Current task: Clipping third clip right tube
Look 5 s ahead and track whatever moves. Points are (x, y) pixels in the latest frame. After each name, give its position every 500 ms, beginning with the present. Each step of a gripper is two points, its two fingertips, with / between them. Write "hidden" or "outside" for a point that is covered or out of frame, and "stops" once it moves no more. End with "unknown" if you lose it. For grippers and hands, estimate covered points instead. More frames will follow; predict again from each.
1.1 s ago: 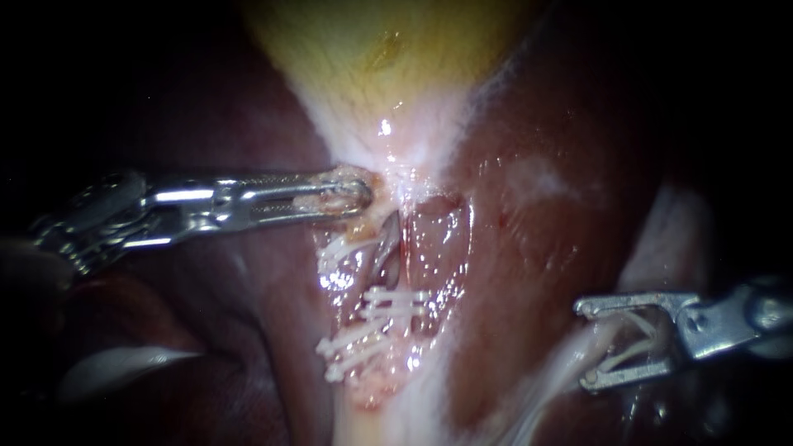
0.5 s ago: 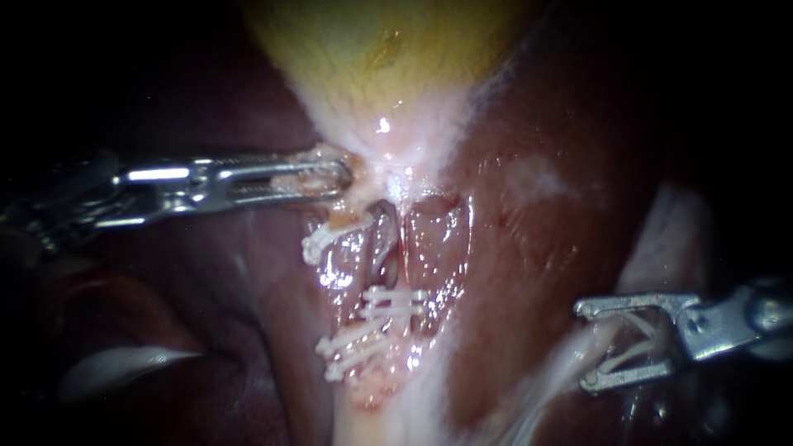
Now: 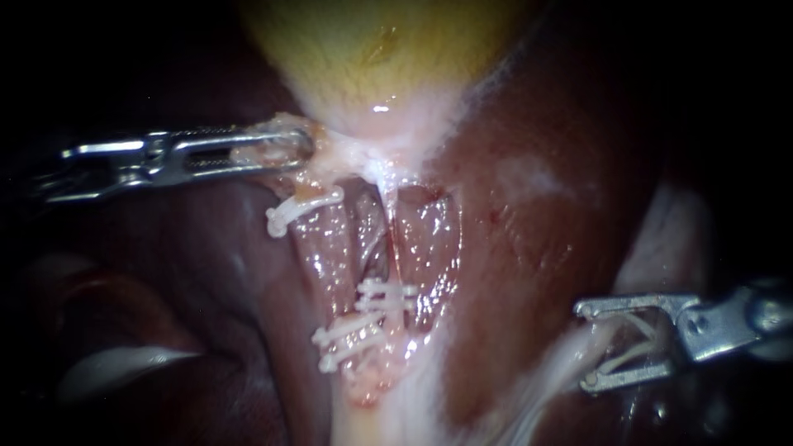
white surgical clip: (624, 344) (582, 322) (540, 299) (500, 278) (464, 261) (429, 244) (402, 235) (391, 237) (385, 235) (384, 230) (383, 223)
right gripper: (576, 306)/(582, 384) (538, 286)/(538, 359) (499, 266)/(494, 335) (462, 249)/(453, 312) (428, 235)/(417, 292) (395, 221)/(382, 272) (369, 215)/(355, 261) (357, 219)/(343, 262) (348, 216)/(342, 258) (344, 213)/(342, 249) (342, 218)/(343, 233)

